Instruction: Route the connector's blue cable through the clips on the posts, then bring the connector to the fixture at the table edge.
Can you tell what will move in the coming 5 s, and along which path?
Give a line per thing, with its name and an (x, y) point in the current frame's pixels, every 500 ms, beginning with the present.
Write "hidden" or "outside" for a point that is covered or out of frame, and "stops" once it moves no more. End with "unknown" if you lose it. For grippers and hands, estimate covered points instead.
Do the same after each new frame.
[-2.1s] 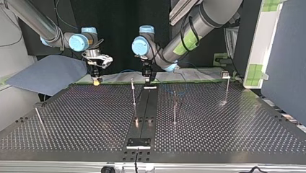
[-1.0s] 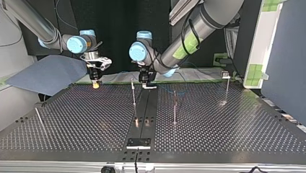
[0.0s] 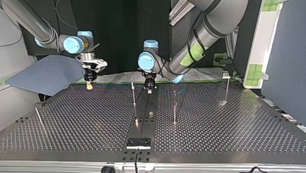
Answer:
robot's left gripper: (150, 93) (151, 97) (151, 100) (151, 102) (150, 101) (151, 100) (152, 95) (146, 91) (141, 83) (141, 77) (139, 80)
robot's right gripper: (92, 86) (89, 89) (90, 92) (92, 93) (93, 93) (93, 93) (94, 92) stops

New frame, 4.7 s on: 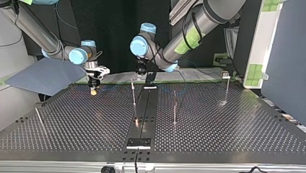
robot's left gripper: (140, 78) (138, 81) (138, 80) (138, 80) (138, 79) (133, 74) (133, 70) (139, 68) (145, 64) (151, 58) (157, 49)

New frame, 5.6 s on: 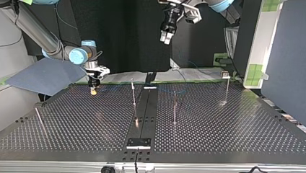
blue cable with connector: (161, 89) (159, 90) (156, 90) (151, 90) (147, 89) (144, 87) stops
robot's right gripper: (96, 91) (87, 95) (78, 101) (65, 105) (45, 103) (36, 92) (32, 90) (29, 90) (34, 92) (32, 99) (36, 97)

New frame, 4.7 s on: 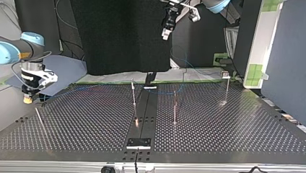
robot's right gripper: (31, 99) (38, 97) (36, 100) (38, 100) (40, 102) stops

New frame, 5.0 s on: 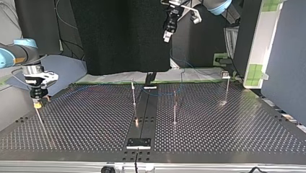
robot's left gripper: (166, 39) (166, 39) (166, 39) (166, 39) (166, 39) (166, 39) (166, 39) (166, 41) (173, 45) (177, 44) (176, 43)
robot's right gripper: (42, 103) (41, 103) (40, 103) (37, 103) (31, 101) (32, 95) (40, 93) (56, 89) (70, 85) (83, 77) (96, 69)

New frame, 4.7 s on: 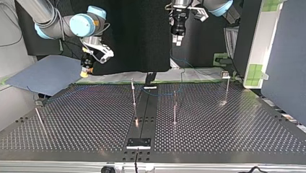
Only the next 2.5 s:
robot's right gripper: (88, 72) (102, 68) (117, 63) stops

